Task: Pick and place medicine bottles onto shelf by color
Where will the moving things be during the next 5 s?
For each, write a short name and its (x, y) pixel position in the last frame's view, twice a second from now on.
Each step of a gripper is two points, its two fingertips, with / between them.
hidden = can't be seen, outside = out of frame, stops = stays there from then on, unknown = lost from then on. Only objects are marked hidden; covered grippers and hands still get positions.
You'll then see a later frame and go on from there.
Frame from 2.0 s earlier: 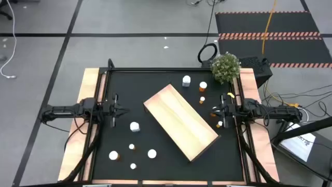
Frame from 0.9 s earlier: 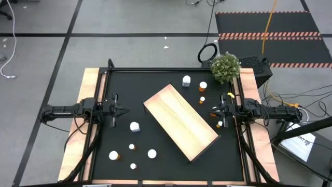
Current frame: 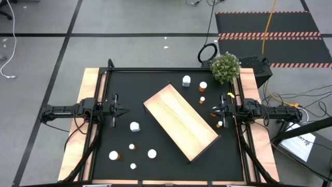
left gripper: (130, 109)/(130, 110) (130, 109)/(130, 110) (130, 109)/(130, 110) (130, 109)/(130, 110) (130, 110)/(130, 111) (130, 110)/(130, 111) (130, 110)/(130, 111) (130, 109)/(130, 110) (128, 106)/(128, 108) (127, 101)/(127, 102) (132, 99)/(132, 100)
right gripper: (210, 109)/(210, 111) (210, 109)/(210, 111) (210, 109)/(210, 111) (210, 109)/(210, 111) (209, 110)/(209, 111) (212, 106)/(212, 107) (213, 98)/(213, 99) (209, 94)/(209, 95) (205, 95)/(205, 97) (200, 99)/(200, 101) (198, 103)/(198, 105)

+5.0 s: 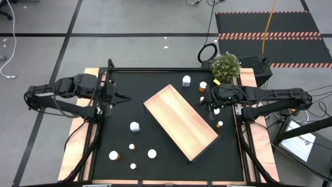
left gripper: (132, 99)/(132, 100) (143, 104)/(143, 105) (150, 103)/(150, 104) (152, 97)/(152, 99) (154, 94)/(154, 96) (156, 93)/(156, 95) stops
right gripper: (198, 103)/(198, 105) (197, 103)/(197, 105) (199, 92)/(199, 96) (193, 77)/(193, 82) (190, 73)/(189, 79) (189, 75)/(187, 81) (187, 75)/(185, 82) (187, 75)/(185, 82) (187, 76)/(185, 82) (188, 76)/(185, 83) (189, 76)/(188, 81)

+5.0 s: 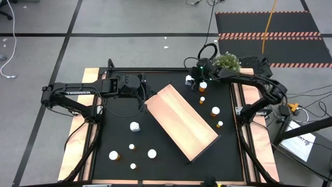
white medicine bottle: (189, 80) (181, 88) (181, 88) (181, 88) (181, 88) (180, 88) (180, 88) (182, 87) (188, 80) (185, 89) (181, 105)
left gripper: (158, 93)/(158, 95) (160, 97)/(160, 98) (159, 95)/(159, 96) (159, 91)/(159, 92) (159, 87)/(159, 89) (158, 84)/(158, 86) (158, 85)/(158, 86) (158, 85)/(158, 86) (159, 91)/(159, 92) (161, 105)/(161, 110) (169, 107)/(169, 119)
right gripper: (189, 76)/(188, 81) (193, 77)/(193, 82) (192, 76)/(192, 83) (189, 78)/(190, 86) (185, 80)/(187, 88) (182, 81)/(185, 90) (181, 83)/(184, 90) (183, 82)/(185, 89) (191, 76)/(191, 83) (189, 85)/(187, 94) (184, 100)/(182, 110)

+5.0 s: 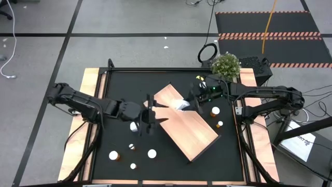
white medicine bottle: (181, 105) (179, 112) (179, 116) (179, 118) (179, 119) (177, 115) (173, 98) (169, 75) (173, 73) hidden hidden
left gripper: (169, 107)/(169, 119) (177, 105)/(176, 122) (179, 111)/(176, 124) (181, 113)/(176, 124) (180, 113)/(176, 124) (178, 108)/(177, 120) (173, 92)/(176, 104) (166, 69)/(172, 81) (169, 71)/(175, 79) (169, 80)/(175, 87) (169, 86)/(175, 92)
right gripper: (184, 100)/(182, 110) (183, 107)/(181, 117) (181, 110)/(181, 120) (181, 112)/(182, 122) (181, 110)/(182, 121) (185, 99)/(189, 110) (208, 92)/(208, 103) (210, 91)/(210, 102) (210, 91)/(210, 102) (207, 90)/(207, 101) (198, 90)/(199, 100)

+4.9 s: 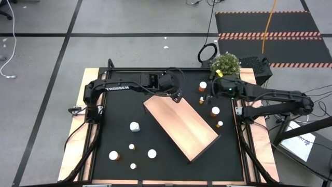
left gripper: (169, 85)/(175, 92) (168, 87)/(174, 95) (168, 89)/(174, 96) (169, 90)/(174, 97) (169, 91)/(174, 98) (169, 91)/(174, 99) (169, 92)/(174, 99) (167, 92)/(170, 100) (165, 92)/(167, 99) stops
right gripper: (200, 90)/(201, 101) (189, 88)/(190, 99) (182, 87)/(182, 98) (180, 88)/(181, 98) (178, 88)/(179, 98) (178, 88)/(178, 98) (178, 89)/(178, 98) (177, 89)/(178, 97) (178, 89)/(177, 96) (174, 89)/(173, 98) (172, 91)/(172, 100)

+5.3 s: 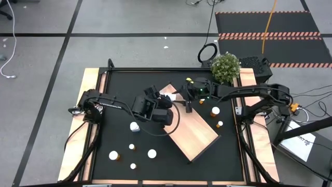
white medicine bottle: (168, 97) (174, 103) (174, 105) (175, 108) (175, 108) (175, 108) (176, 107) (173, 99) (175, 94) (177, 92) (177, 89)
left gripper: (167, 94)/(168, 101) (172, 99)/(173, 107) (173, 101)/(173, 110) (174, 103)/(173, 112) (175, 104)/(174, 113) (175, 104)/(174, 112) (175, 103)/(174, 111) (171, 94)/(173, 105) (170, 89)/(176, 101) (171, 86)/(178, 98) (172, 84)/(181, 95)
right gripper: (172, 93)/(173, 101) (176, 99)/(178, 106) (177, 101)/(178, 107) (178, 103)/(178, 108) (178, 103)/(178, 108) (178, 103)/(178, 108) (178, 102)/(178, 108) (179, 97)/(178, 108) (180, 87)/(177, 101) stops

